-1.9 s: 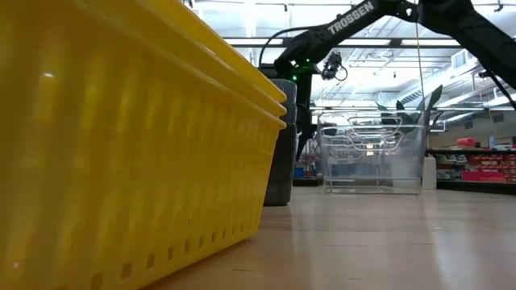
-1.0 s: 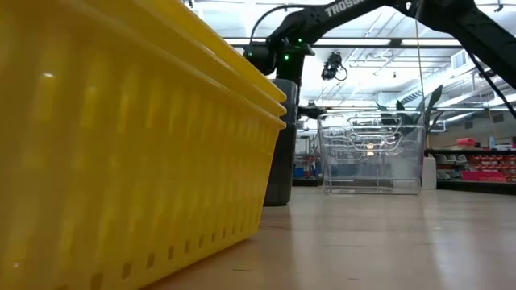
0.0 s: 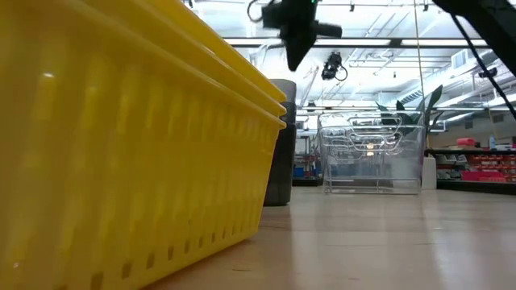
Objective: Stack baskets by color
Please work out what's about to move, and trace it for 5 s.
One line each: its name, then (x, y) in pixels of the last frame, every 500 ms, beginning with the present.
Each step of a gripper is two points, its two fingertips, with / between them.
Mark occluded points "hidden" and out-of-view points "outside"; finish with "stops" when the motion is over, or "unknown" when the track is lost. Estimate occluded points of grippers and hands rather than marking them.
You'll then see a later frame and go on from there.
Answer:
clear plastic basket: (272, 86) (285, 49) (312, 48) (355, 75) (371, 90) (386, 102) (401, 116) (401, 131) stops
stack of clear plastic baskets: (371, 152) (371, 152) (371, 152) (371, 152) (373, 152) (387, 152) (402, 151) stops
robot's right gripper: (292, 69)/(292, 69) (293, 36)/(293, 36) (310, 33)/(310, 33) (353, 62)/(353, 62) (361, 70)/(361, 70) (375, 90)/(375, 90) (393, 97)/(392, 98) (381, 86)/(380, 91) (337, 54)/(337, 62) outside outside

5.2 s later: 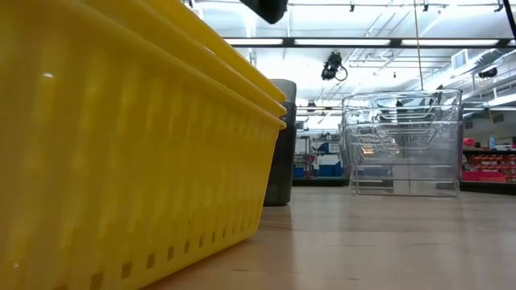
stack of yellow baskets: (125, 143) (125, 143) (125, 143) (188, 146) (251, 148) (289, 150) stops
robot's right gripper: outside outside (194, 28)/(198, 50) (259, 124)/(259, 127) (297, 156)/(298, 155) (307, 88)/(307, 88) (327, 70)/(327, 71) (340, 52)/(340, 52) (356, 59)/(356, 60) (361, 66)/(361, 67) (374, 75)/(374, 75)

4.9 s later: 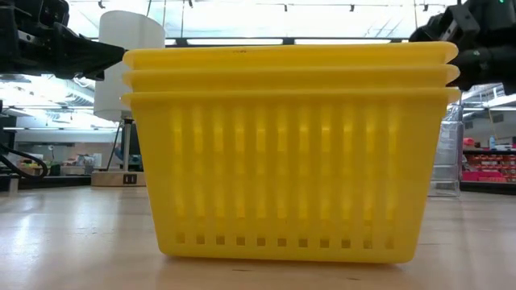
robot's right gripper: (371, 74)/(371, 74) (375, 75)/(375, 76) (375, 76)/(375, 76) (380, 62)/(380, 62) (390, 52)/(389, 52) (396, 56)/(396, 57) stops

